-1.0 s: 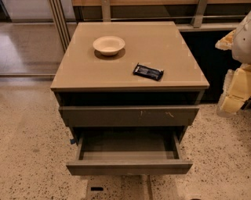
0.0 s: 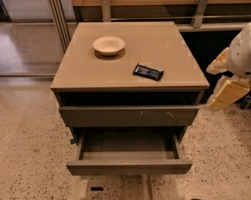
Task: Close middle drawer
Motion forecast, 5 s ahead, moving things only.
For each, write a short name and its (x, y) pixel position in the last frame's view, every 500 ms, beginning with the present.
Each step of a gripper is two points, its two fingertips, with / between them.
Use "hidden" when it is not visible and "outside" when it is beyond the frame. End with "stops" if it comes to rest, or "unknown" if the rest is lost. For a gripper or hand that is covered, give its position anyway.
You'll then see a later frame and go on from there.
gray drawer: (129, 152) (129, 152) (129, 152) (129, 152) (129, 152) (129, 152) (129, 152) (129, 151) (129, 151) (129, 147) (129, 144)
robot gripper: (207, 71)/(205, 108) (184, 109)/(184, 120) (169, 132)/(170, 135) (167, 141)/(168, 143) (164, 158)/(165, 161) (160, 169)/(161, 171) (159, 172)/(160, 175) (159, 171)/(160, 174) (159, 169)/(160, 172) (159, 164)/(159, 167) (159, 158)/(160, 161)

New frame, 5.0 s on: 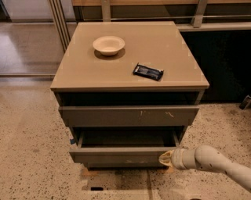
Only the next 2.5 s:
gray drawer: (129, 144) (128, 142) (128, 139) stops
robot gripper: (159, 158)/(160, 161) (158, 153)/(158, 156) (156, 147)/(157, 150) (155, 146)/(156, 148) (156, 151)/(157, 154) (156, 157)/(157, 160)

